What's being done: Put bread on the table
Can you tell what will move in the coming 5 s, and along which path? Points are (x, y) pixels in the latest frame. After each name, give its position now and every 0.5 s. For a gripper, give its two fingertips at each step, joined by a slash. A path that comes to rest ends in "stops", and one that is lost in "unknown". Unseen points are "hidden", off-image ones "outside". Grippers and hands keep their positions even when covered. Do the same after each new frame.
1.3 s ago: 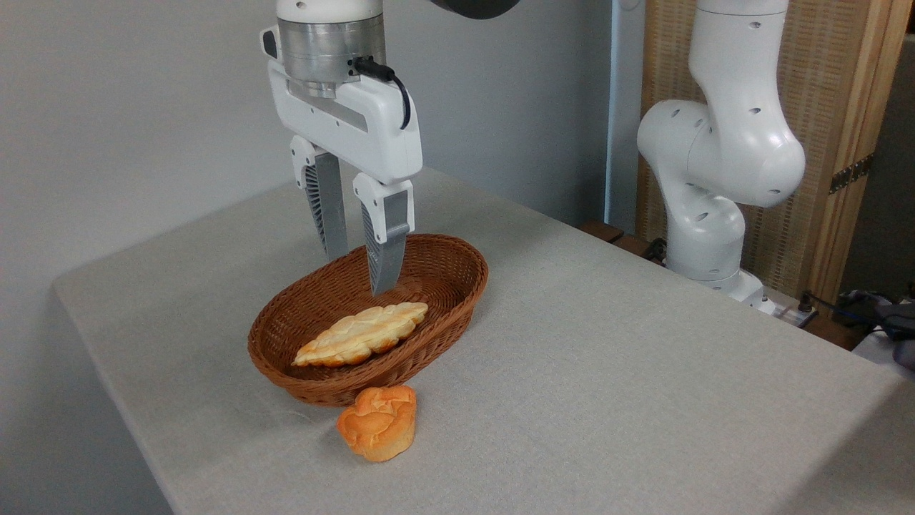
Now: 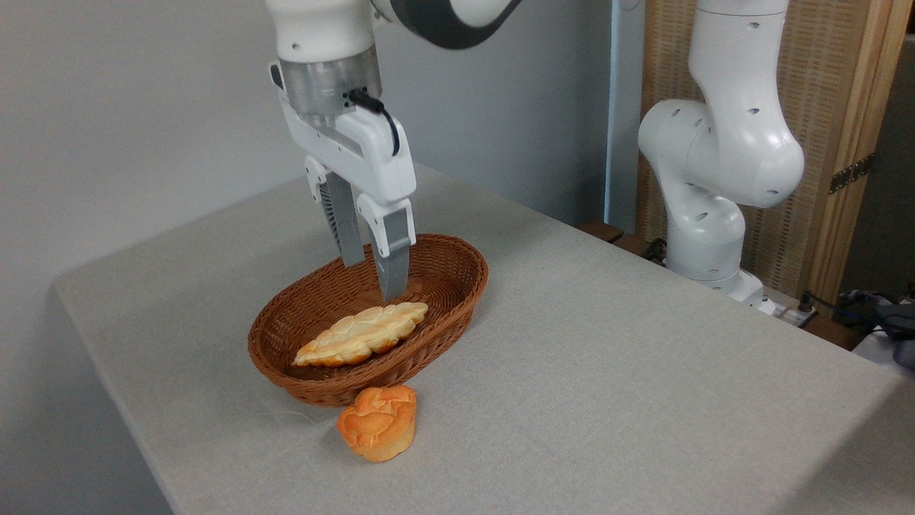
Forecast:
long golden bread: (362, 335) (362, 335) (360, 334) (357, 332) (357, 332) (357, 331) (357, 329) (356, 319) (355, 305) (403, 338) (453, 383)
robot gripper: (353, 266)/(392, 299) (355, 293)/(386, 329) (357, 310)/(383, 345) (357, 323)/(380, 356) (358, 326)/(377, 353) (360, 329)/(374, 349) (359, 328)/(371, 343) (358, 316)/(370, 331) (356, 299)/(371, 315) (403, 330)/(424, 347) (450, 363)/(481, 386)

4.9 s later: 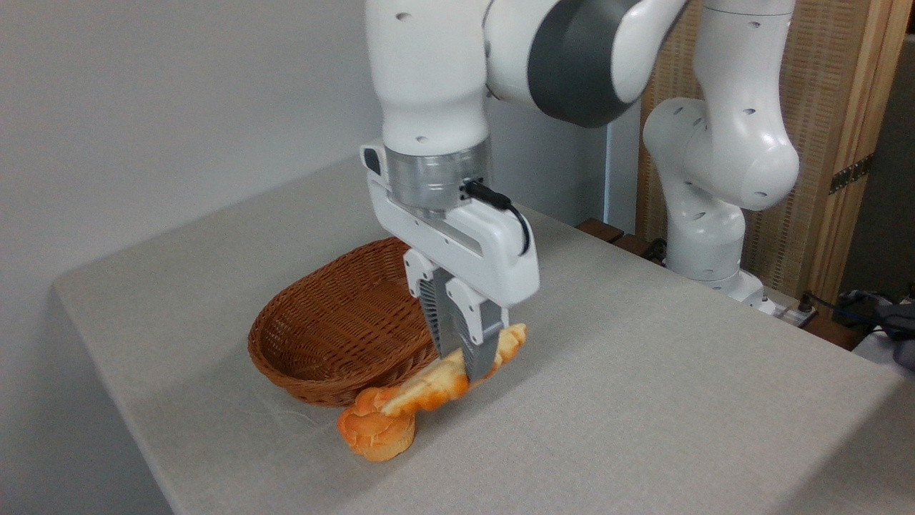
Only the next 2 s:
long golden bread: (452, 373) (459, 423) (452, 419) (446, 415) (440, 412)
robot gripper: (450, 363)/(476, 382) (449, 362)/(499, 402) (404, 319)/(448, 358) (360, 276)/(398, 314) (325, 242)/(357, 279)

